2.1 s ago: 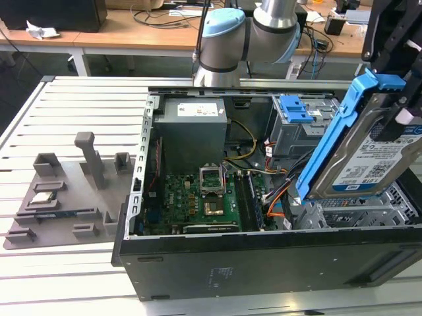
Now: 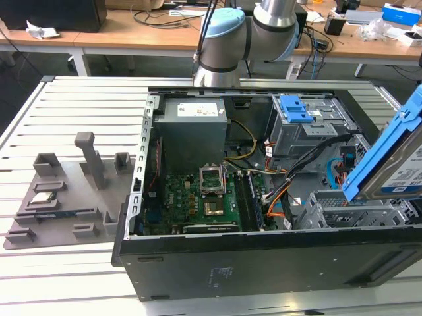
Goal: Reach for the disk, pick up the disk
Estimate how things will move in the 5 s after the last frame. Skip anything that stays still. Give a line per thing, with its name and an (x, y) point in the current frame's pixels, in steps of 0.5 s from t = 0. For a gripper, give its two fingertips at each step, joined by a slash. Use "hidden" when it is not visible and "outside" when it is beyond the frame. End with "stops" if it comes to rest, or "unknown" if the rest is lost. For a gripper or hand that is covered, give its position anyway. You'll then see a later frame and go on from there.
hard drive in blue caddy: (414, 145) (415, 146) (417, 147) (418, 148) (414, 149) (405, 149) (397, 149) (389, 149) (383, 151) (379, 154) (375, 156)
black gripper: outside outside outside outside outside outside outside (407, 144)/(402, 135) (403, 146)/(397, 137) (397, 149)/(392, 140) (393, 152)/(388, 142)

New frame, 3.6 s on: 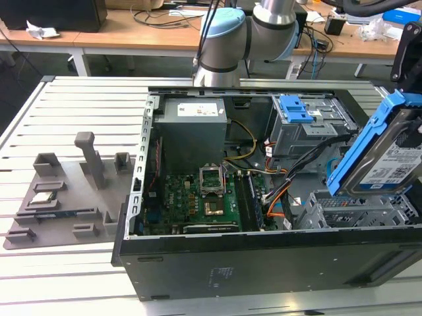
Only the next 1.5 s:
hard drive in blue caddy: (387, 149) (382, 152) (378, 154) (374, 156)
black gripper: (407, 144)/(402, 135) (401, 147)/(396, 138) (396, 150)/(391, 140) (392, 152)/(388, 143)

